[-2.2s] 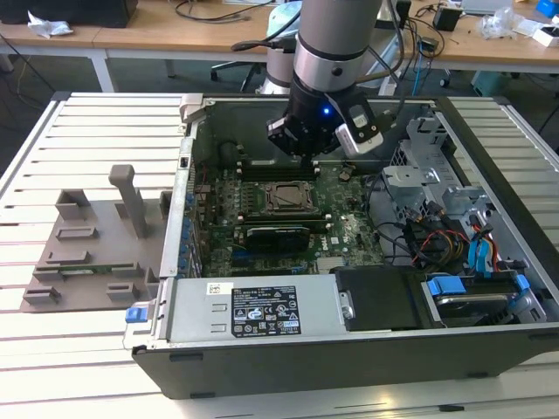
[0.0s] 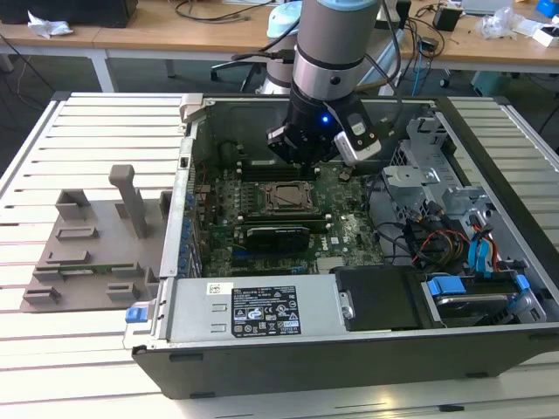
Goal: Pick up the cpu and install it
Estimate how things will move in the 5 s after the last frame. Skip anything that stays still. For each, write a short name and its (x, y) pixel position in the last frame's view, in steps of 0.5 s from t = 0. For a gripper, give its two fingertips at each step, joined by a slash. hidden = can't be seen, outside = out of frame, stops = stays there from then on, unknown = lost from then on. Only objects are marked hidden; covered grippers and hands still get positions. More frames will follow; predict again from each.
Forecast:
gripper: (303, 176)/(303, 176) (303, 177)/(303, 177) (303, 177)/(302, 177) (303, 178)/(302, 178) (303, 179)/(302, 179) (302, 179)/(302, 179) (302, 180)/(302, 180) (302, 181)/(302, 181) (302, 182)/(302, 182) (301, 186)/(301, 186) (301, 188)/(301, 188)

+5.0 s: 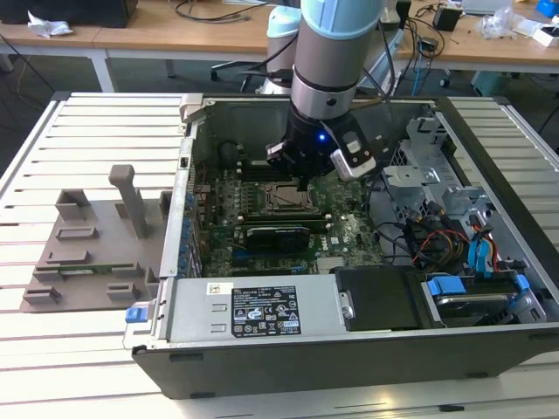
gripper: (301, 188)/(301, 188) (302, 195)/(302, 195) (302, 200)/(302, 200) (300, 202)/(300, 202) (295, 204)/(295, 204) (291, 205)/(291, 205) (288, 206)/(288, 206) (286, 206)/(286, 206) (283, 207)/(283, 207) stops

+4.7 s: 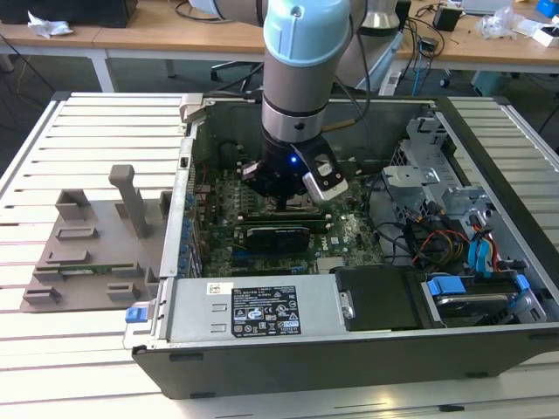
gripper: (281, 207)/(280, 207) (279, 207)/(278, 207) (273, 207)/(272, 207) (270, 210)/(270, 210) (266, 210)/(266, 210) (266, 210)/(266, 210) (266, 211)/(266, 211) (266, 211)/(266, 211) (268, 208)/(268, 208) (275, 203)/(275, 203) (277, 201)/(276, 201)

